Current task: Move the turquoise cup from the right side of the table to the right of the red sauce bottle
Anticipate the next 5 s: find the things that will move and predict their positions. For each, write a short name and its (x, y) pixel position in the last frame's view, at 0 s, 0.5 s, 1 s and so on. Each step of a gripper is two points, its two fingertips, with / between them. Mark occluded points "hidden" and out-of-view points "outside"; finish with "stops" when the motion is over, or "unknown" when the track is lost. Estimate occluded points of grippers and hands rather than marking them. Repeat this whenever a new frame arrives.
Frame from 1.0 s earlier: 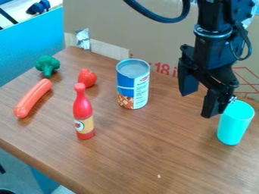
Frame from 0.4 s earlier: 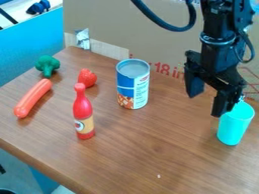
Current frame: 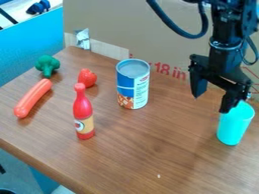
turquoise cup: (235, 122) (235, 122) (234, 122) (232, 122) (219, 121) (188, 118) (159, 123) (133, 140) (129, 145) (134, 143) (135, 144)
black robot gripper: (196, 98)/(223, 112) (205, 99)/(231, 114) (209, 105)/(231, 114) (213, 112)/(227, 114) (203, 114)/(213, 113) (173, 109)/(180, 109) (144, 112)/(151, 114) (120, 129)/(127, 131) (115, 126)/(124, 130) (119, 102)/(131, 113) (117, 90)/(136, 107)

